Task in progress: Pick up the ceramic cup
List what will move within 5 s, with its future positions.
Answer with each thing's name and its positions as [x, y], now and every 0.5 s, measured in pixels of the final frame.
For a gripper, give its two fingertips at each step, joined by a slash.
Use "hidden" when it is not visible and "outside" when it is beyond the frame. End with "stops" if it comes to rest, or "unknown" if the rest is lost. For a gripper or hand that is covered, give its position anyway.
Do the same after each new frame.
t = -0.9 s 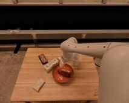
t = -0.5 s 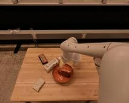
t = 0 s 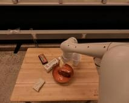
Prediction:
clear plastic cup: [76, 59] [76, 59] [76, 59] [76, 59] [76, 59] [76, 59] [76, 60] [76, 60] [77, 60] [77, 57] [75, 55]
robot's right gripper: [60, 67]/[69, 62] [60, 67]/[69, 62] [60, 67]/[69, 62] [59, 66]/[68, 60] [62, 61]/[71, 55] [69, 59]/[78, 54] [67, 62]/[76, 57] [68, 63]/[75, 59] [72, 61]/[74, 60] [72, 57]/[73, 57] [70, 55]/[70, 55]

